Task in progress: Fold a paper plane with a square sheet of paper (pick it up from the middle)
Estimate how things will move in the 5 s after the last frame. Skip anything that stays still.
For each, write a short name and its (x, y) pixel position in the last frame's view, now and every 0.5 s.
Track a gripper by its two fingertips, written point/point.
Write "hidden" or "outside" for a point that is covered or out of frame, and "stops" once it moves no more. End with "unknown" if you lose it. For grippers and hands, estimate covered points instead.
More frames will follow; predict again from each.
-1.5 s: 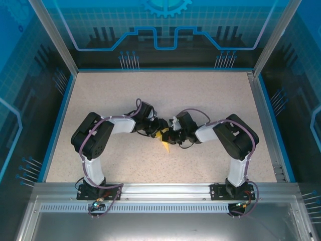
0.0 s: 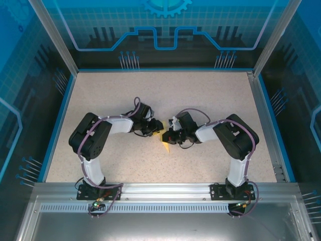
robot's left gripper: (158, 132)/(162, 129) (157, 128)/(161, 126) (155, 124)/(159, 122) (149, 115)/(153, 112) (156, 121)/(160, 119) (158, 131)/(162, 129) stops
robot's right gripper: (162, 141)/(162, 141) (162, 142)/(162, 142) (163, 142)/(163, 142) (163, 143)/(163, 143) (163, 145)/(163, 145) (163, 145)/(163, 145) (163, 144)/(164, 144) (167, 149)/(167, 149) (171, 155)/(171, 155) (174, 156)/(174, 156) (165, 145)/(166, 145)

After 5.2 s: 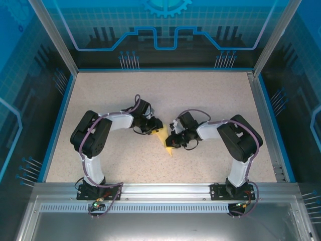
robot's left gripper: (157, 131)/(162, 128) (158, 123)/(163, 121) (158, 131)/(162, 129) (154, 127)/(158, 124) (148, 121)/(152, 118) (156, 123)/(161, 120) (158, 133)/(162, 131) (159, 133)/(163, 131) (155, 131)/(163, 127) (152, 131)/(163, 129) (151, 133)/(163, 131)
robot's right gripper: (165, 146)/(166, 146) (165, 146)/(165, 146) (165, 146)/(165, 146) (165, 147)/(165, 147) (165, 146)/(165, 146) (161, 146)/(161, 146) (161, 147)/(161, 147) (165, 156)/(166, 156) (176, 144)/(179, 144) (183, 134)/(189, 136) (181, 135)/(189, 137)

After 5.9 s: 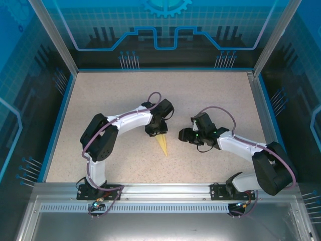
yellow paper plane: (160, 136) (160, 136) (160, 135) (159, 136) (156, 138) (157, 138) (157, 139) (156, 139) (160, 135) (170, 126) (178, 118)
robot's left gripper: (155, 135)/(161, 133) (158, 134)/(159, 134) (160, 130)/(162, 130) (150, 136)/(155, 135) (148, 139)/(151, 138) (146, 141)/(149, 140) (146, 141)/(149, 140) (146, 141)/(149, 140) (142, 136)/(147, 134) (131, 135)/(137, 132) (129, 137)/(136, 134)
robot's right gripper: (180, 136)/(188, 138) (179, 138)/(186, 140) (178, 136)/(184, 138) (170, 135)/(176, 137) (161, 137)/(169, 139) (156, 138)/(164, 138) (156, 142)/(162, 142) (157, 144)/(160, 143) (160, 141)/(160, 141) (177, 120)/(178, 120) (179, 122)/(182, 122)

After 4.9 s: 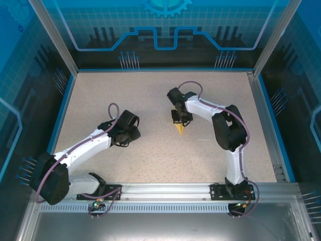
robot's left gripper: (129, 137)/(136, 134) (129, 138)/(136, 134) (130, 138)/(137, 135) (131, 138)/(137, 134) (130, 136)/(139, 131) (112, 129)/(129, 122) (93, 122)/(111, 115) (95, 116)/(112, 111) (94, 116)/(111, 112) (94, 118)/(111, 113) (101, 116)/(118, 114)
robot's right gripper: (180, 122)/(181, 122) (179, 123)/(182, 123) (178, 124)/(183, 124) (176, 116)/(186, 116) (194, 106)/(213, 106) (214, 121)/(232, 120) (208, 117)/(225, 115) (206, 115)/(222, 112) stops

